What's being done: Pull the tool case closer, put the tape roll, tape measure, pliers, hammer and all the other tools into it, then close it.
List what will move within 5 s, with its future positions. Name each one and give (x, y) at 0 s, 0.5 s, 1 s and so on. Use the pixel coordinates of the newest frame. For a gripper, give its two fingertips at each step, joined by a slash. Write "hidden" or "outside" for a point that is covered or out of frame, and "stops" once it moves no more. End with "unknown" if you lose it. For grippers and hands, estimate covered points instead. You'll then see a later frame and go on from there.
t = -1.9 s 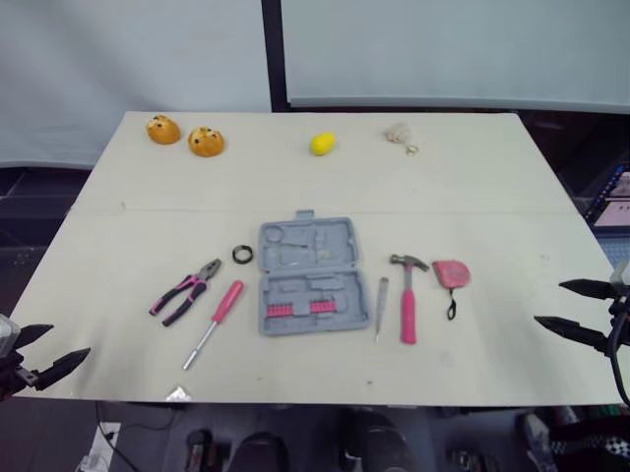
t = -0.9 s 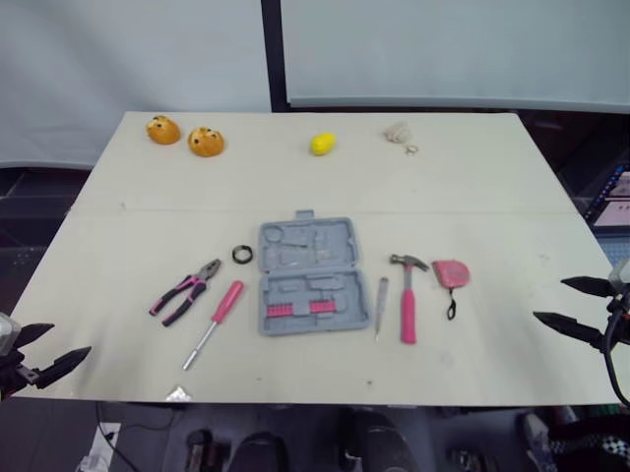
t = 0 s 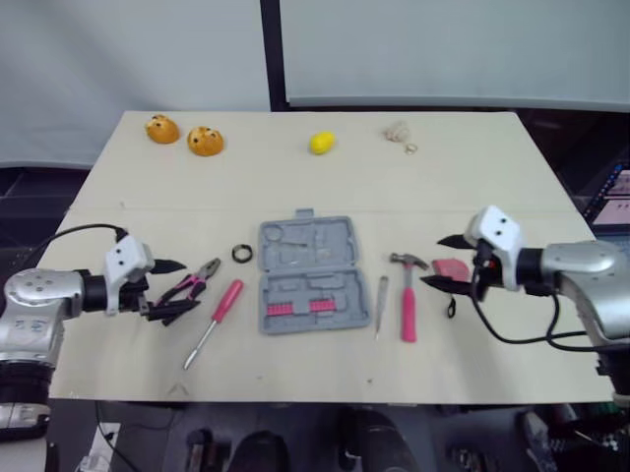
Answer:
gray tool case: (312, 276) (312, 276) (312, 276) (311, 278) (309, 282) (307, 286) (302, 309) (303, 336) (305, 348) (306, 353) (310, 354)
left gripper: (187, 266)/(201, 302) (214, 269)/(222, 292) (240, 271)/(244, 281) (257, 274)/(258, 277) (259, 278)/(260, 281) (262, 282)/(262, 285) (256, 301)/(256, 304) (256, 324)/(256, 326) (255, 336)/(255, 339) (257, 341)/(257, 344) (261, 340)/(261, 343)
right gripper: (436, 242)/(419, 278) (411, 248)/(400, 272) (385, 254)/(381, 265) (367, 261)/(367, 264) (358, 268)/(358, 271) (349, 275)/(349, 278) (348, 297)/(348, 300) (351, 325)/(351, 328) (352, 336)/(352, 339) (354, 340)/(354, 343) (358, 340)/(358, 343)

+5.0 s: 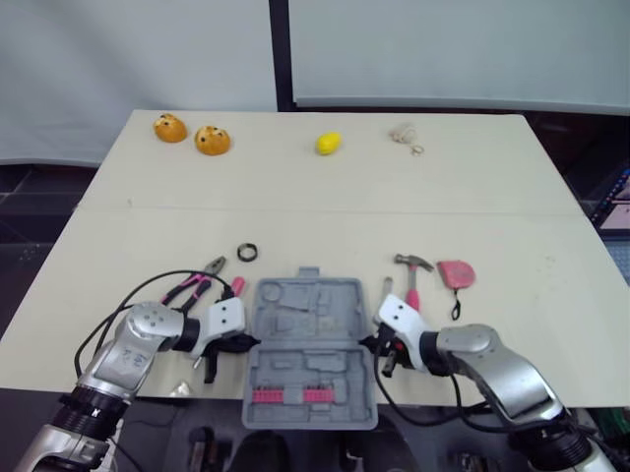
black tape roll: (247, 253) (247, 253) (245, 253) (247, 253) (249, 252) (251, 251) (251, 251) (251, 251) (255, 253) (260, 256) (268, 271)
left gripper: (261, 340)/(261, 343) (197, 328)/(198, 340) (60, 318)/(89, 340) (118, 279)/(143, 307) (204, 246)/(202, 281) (232, 244)/(231, 268) (249, 245)/(246, 262) (257, 251)/(254, 267) (261, 255)/(258, 268) (264, 258)/(261, 267) (272, 273)/(268, 280)
right gripper: (358, 340)/(358, 343) (447, 324)/(442, 332) (615, 319)/(578, 339) (590, 294)/(554, 320) (440, 265)/(420, 308) (418, 272)/(393, 312) (424, 275)/(396, 313) (432, 275)/(401, 312) (435, 286)/(404, 324) (438, 300)/(408, 338) (428, 313)/(399, 352)

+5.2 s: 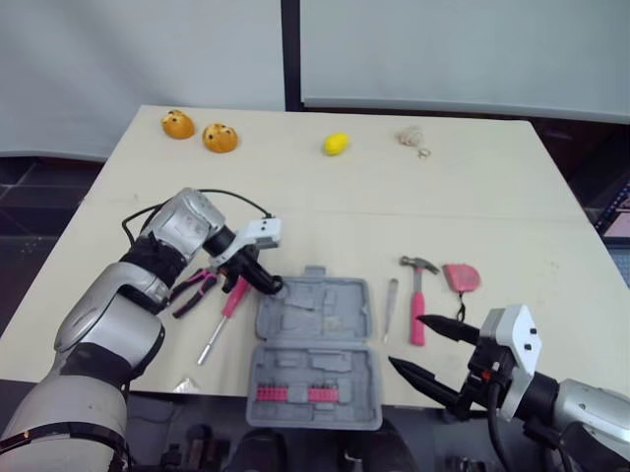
right gripper: (416, 318)/(388, 357) (414, 318)/(386, 355) (416, 321)/(387, 358) (419, 318)/(389, 355) (419, 316)/(390, 353) (419, 312)/(391, 349) (419, 308)/(392, 345) (419, 304)/(394, 340) (422, 306)/(396, 342) (424, 307)/(397, 343) (429, 305)/(403, 341)

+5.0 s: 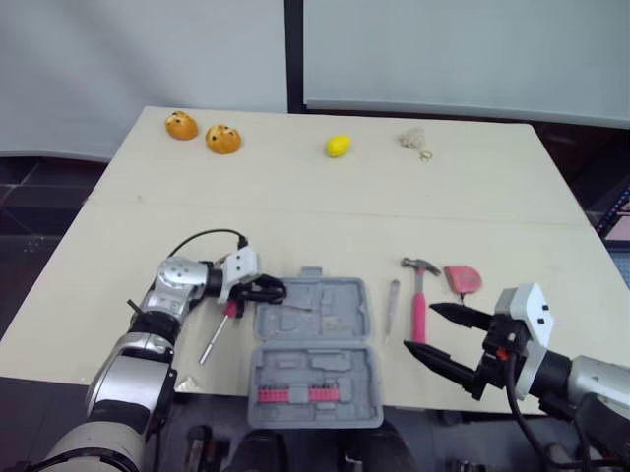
gray tool case: (314, 353) (309, 355) (310, 356) (306, 357) (299, 359) stops
black tape roll: (276, 292) (269, 295) (269, 295) (264, 297) (257, 300) stops
pink tape measure: (464, 279) (455, 277) (457, 278) (451, 276) (442, 272) (441, 272) (440, 272) (441, 275) (442, 279) (440, 314) (440, 348)
left gripper: (285, 285)/(282, 296) (150, 295)/(170, 324) (86, 327)/(119, 349) (182, 292)/(201, 326) (280, 268)/(285, 315) (284, 266)/(287, 314) (288, 264)/(289, 314) (284, 266)/(283, 316) (274, 271)/(271, 320) (269, 288)/(261, 341) (268, 299)/(256, 354)
right gripper: (429, 305)/(403, 341) (567, 316)/(533, 340) (604, 320)/(565, 340) (541, 309)/(502, 322) (480, 292)/(442, 299) (464, 291)/(437, 297) (448, 290)/(432, 296) (442, 293)/(433, 298) (443, 299)/(436, 303) (444, 338)/(438, 340) (443, 375)/(438, 377)

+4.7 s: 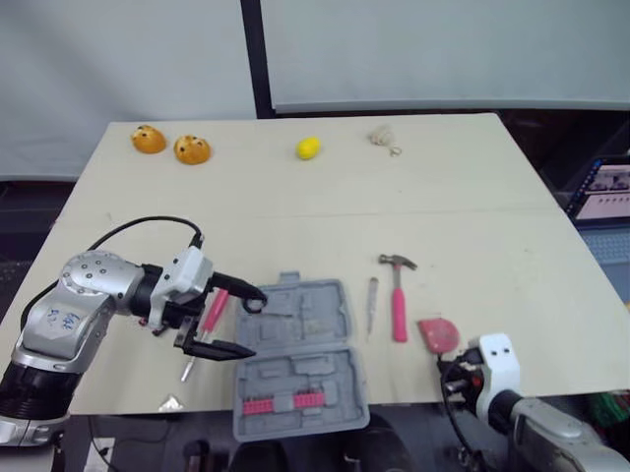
pink tape measure: (439, 335) (440, 356) (439, 368) (441, 369) (440, 368) (439, 366) (437, 365) (403, 342) (360, 313) (331, 297) (321, 299)
left gripper: (268, 299)/(257, 354) (269, 300)/(256, 355) (271, 299)/(259, 354) (274, 298)/(262, 354) (276, 297)/(265, 354) (278, 296)/(267, 354) (279, 292)/(269, 349) (269, 289)/(261, 344) (256, 287)/(252, 339) (249, 286)/(246, 335) (249, 285)/(247, 333)
right gripper: (444, 362)/(438, 364) (442, 383)/(437, 385) (443, 396)/(437, 399) (469, 345)/(462, 385) (457, 335)/(457, 384) (433, 339)/(442, 387) (429, 346)/(437, 384) (397, 326)/(403, 360) (356, 300)/(361, 331) (328, 285)/(332, 314) (318, 287)/(322, 315)

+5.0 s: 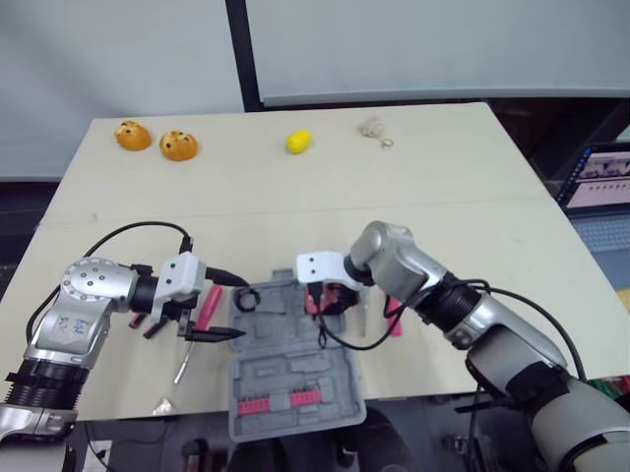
left gripper: (249, 285)/(247, 333) (253, 282)/(251, 331) (252, 279)/(251, 328) (250, 276)/(249, 325) (250, 271)/(250, 319) (200, 280)/(214, 316) (158, 288)/(183, 315) (145, 287)/(170, 313) (131, 286)/(158, 311) (148, 285)/(174, 309) (170, 283)/(193, 305)
right gripper: (318, 287)/(322, 315) (311, 274)/(313, 313) (315, 274)/(313, 304) (320, 281)/(315, 300) (321, 284)/(314, 301) (399, 278)/(385, 307) (452, 273)/(433, 313) (452, 273)/(435, 315) (453, 273)/(436, 318) (421, 275)/(409, 326) (398, 276)/(387, 330)

